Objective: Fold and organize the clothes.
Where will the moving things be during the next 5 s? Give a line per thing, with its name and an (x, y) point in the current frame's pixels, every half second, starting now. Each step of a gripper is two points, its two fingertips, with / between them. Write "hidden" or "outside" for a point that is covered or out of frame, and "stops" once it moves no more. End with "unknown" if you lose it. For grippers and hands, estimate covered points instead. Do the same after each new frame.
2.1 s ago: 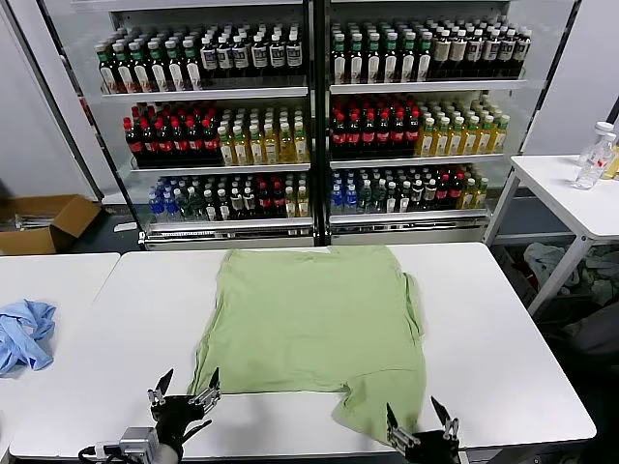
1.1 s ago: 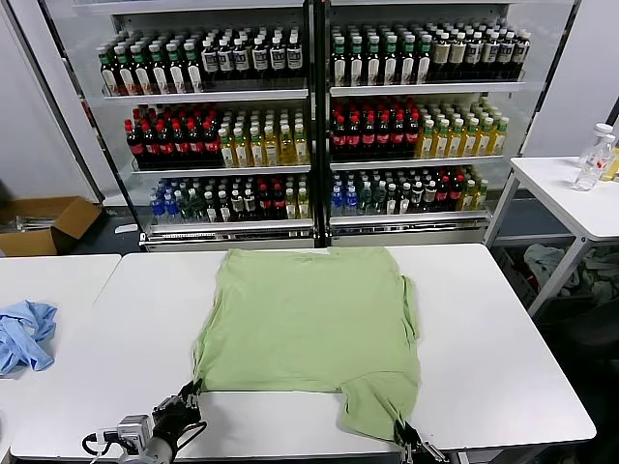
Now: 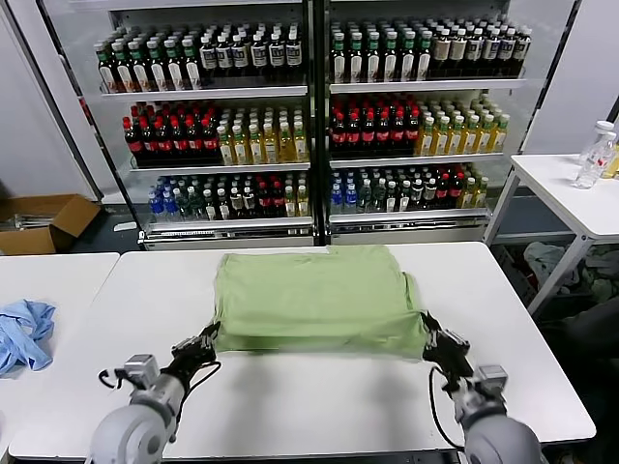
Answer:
light green shirt: (319, 303) (317, 300) (316, 300) (317, 301) (325, 330) (331, 354) stops
robot's left gripper: (219, 320)/(221, 320) (210, 320)/(231, 318) (203, 334)/(223, 332) (221, 342)/(223, 342) (219, 370)/(222, 370) (187, 384)/(213, 385) (197, 322)/(233, 323) (208, 296)/(241, 297) (215, 305)/(237, 305) (231, 310)/(234, 310) (229, 302)/(231, 302)
robot's right gripper: (414, 297)/(411, 298) (423, 299)/(400, 303) (426, 328)/(399, 330) (415, 337)/(408, 338) (435, 376)/(432, 376) (464, 345)/(436, 350) (429, 276)/(395, 278) (404, 257)/(374, 259) (388, 276)/(367, 278) (379, 280)/(375, 280) (383, 264)/(381, 264)

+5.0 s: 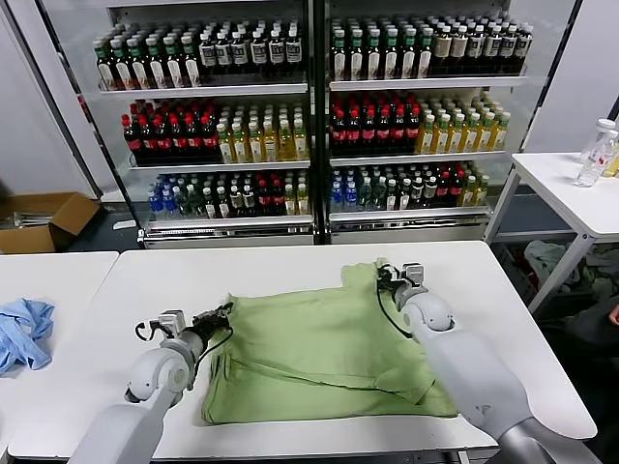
light green shirt: (329, 352) (332, 355) (332, 366) (325, 373) (310, 371) (294, 370) (282, 367) (272, 362) stops
robot's left gripper: (229, 302)/(231, 302) (225, 302)/(227, 302) (227, 336)/(229, 336) (223, 346)/(238, 348) (212, 363)/(238, 365) (218, 368)/(222, 369) (126, 329)/(128, 329) (202, 313)/(204, 312) (287, 325)/(294, 323) (269, 325)/(294, 324) (211, 341)/(244, 340)
robot's right gripper: (383, 264)/(381, 264) (402, 270)/(400, 270) (421, 319)/(419, 319) (430, 336)/(414, 336) (444, 342)/(408, 344) (448, 337)/(410, 339) (446, 332)/(408, 334) (446, 330)/(408, 333) (444, 326)/(407, 328) stops

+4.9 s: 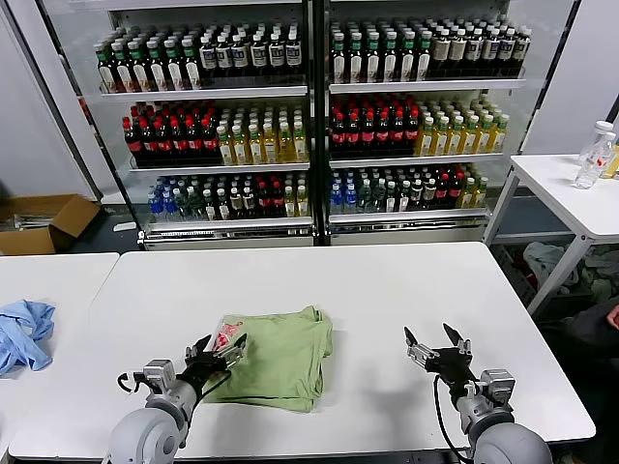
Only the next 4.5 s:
light green shirt: (269, 359) (275, 359) (264, 355) (206, 339) (177, 330) (274, 314) (311, 320) (315, 320) (318, 316) (333, 305)
robot's left gripper: (212, 335)/(246, 334) (228, 347)/(244, 344) (235, 339)/(237, 338) (156, 307)/(158, 305) (173, 299)/(176, 299) (311, 293)/(313, 292) (328, 290)/(346, 288) (241, 292)/(275, 286) (206, 300)/(241, 293) (203, 301)/(240, 296)
robot's right gripper: (443, 326)/(405, 328) (445, 324)/(407, 326) (448, 323)/(410, 325) (445, 317)/(407, 319) (439, 310)/(401, 313) (447, 308)/(408, 310) (425, 305)/(388, 307) (384, 309)/(354, 307) (361, 295)/(349, 295) (380, 269)/(371, 272)

